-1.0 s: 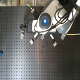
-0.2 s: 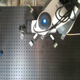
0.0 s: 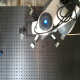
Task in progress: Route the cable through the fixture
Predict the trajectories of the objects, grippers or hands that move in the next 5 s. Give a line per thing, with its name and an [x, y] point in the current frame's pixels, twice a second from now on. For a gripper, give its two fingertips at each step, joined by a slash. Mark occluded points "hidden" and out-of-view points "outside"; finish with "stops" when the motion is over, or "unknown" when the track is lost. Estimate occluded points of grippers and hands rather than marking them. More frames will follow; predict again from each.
white cable with colored tape marks: [47, 32] [48, 34] [49, 36] [46, 38] [45, 37] [45, 36] [45, 35] [45, 34] [45, 33] [45, 33] [46, 33]
robot's right gripper: [44, 32]/[44, 32] [46, 34]/[47, 33] [48, 37]/[49, 37] [44, 38]/[45, 37] [42, 36]/[43, 36] [41, 35]/[42, 35] [41, 35]/[42, 35] [42, 31]/[43, 32] [45, 30]/[46, 31] [43, 28]/[44, 28] [43, 28]/[44, 28]

